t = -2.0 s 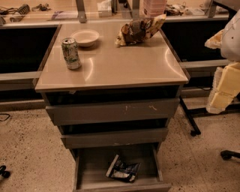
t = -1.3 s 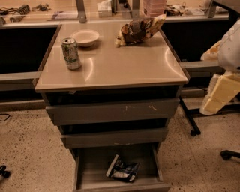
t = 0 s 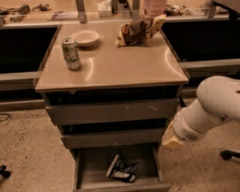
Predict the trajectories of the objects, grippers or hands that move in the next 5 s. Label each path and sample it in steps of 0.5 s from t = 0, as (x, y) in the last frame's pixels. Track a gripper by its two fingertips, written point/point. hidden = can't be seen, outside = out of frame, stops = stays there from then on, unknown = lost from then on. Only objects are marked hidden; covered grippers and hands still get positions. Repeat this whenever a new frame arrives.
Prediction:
robot gripper: (162, 140)/(162, 144) (160, 145)/(160, 148) (157, 150)/(157, 153) (147, 150)/(147, 152) (141, 150)/(142, 152) (139, 159)/(139, 161) (135, 166)/(135, 169) (135, 169)/(135, 172) (136, 169)/(136, 172) (136, 166)/(137, 174) (136, 159)/(138, 179)

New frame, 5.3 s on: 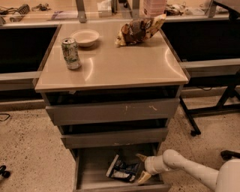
blue chip bag: (123, 170) (123, 170) (123, 170) (121, 169) (120, 168) (121, 167) (120, 169) (121, 170) (123, 171) (123, 170) (118, 162)
robot gripper: (136, 155)/(138, 183) (135, 155)/(136, 181) (135, 156)/(134, 179) (132, 163)/(132, 176) (131, 166)/(131, 174) (131, 166)/(131, 171) (129, 168)/(129, 172) (130, 168)/(130, 172) (132, 168)/(131, 173) (131, 167)/(130, 173) (127, 159)/(127, 165)

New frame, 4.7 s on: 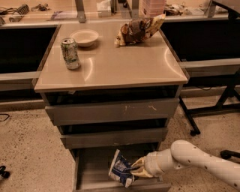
blue chip bag: (123, 170) (118, 161) (119, 157) (114, 141) (109, 124) (103, 118) (97, 112) (90, 94) (83, 75) (97, 69) (111, 64)
robot gripper: (131, 167)/(130, 172) (128, 158)/(127, 164) (129, 154)/(128, 160) (123, 136)/(123, 142) (118, 118)/(117, 124) (112, 112)/(112, 119) (106, 104)/(105, 112) (97, 82)/(97, 90) (89, 60)/(89, 69) (104, 57)/(103, 65) (119, 54)/(118, 61)

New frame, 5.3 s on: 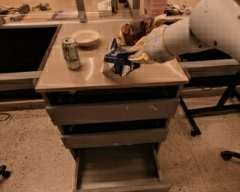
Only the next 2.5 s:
blue chip bag: (120, 61) (118, 60) (116, 61) (115, 61) (115, 61) (119, 61)
robot gripper: (129, 52)/(128, 59) (131, 53)/(129, 60) (132, 57)/(130, 64) (131, 57)/(130, 64) (131, 57)/(130, 64) (132, 47)/(133, 76)

